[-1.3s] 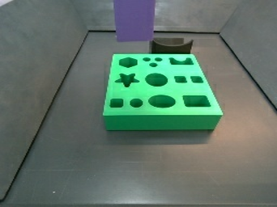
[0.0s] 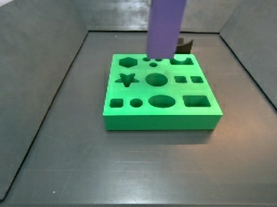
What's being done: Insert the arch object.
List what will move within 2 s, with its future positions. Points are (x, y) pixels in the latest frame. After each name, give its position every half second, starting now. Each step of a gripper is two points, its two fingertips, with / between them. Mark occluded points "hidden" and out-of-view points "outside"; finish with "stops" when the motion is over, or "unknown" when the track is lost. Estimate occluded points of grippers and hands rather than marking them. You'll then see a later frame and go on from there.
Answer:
purple arch block: (165, 25) (176, 27) (181, 31) (183, 34) (186, 38)
robot gripper: (150, 5)/(184, 5) (162, 15)/(193, 15) (167, 22)/(197, 22) (170, 27)/(199, 27) (173, 33)/(202, 33)

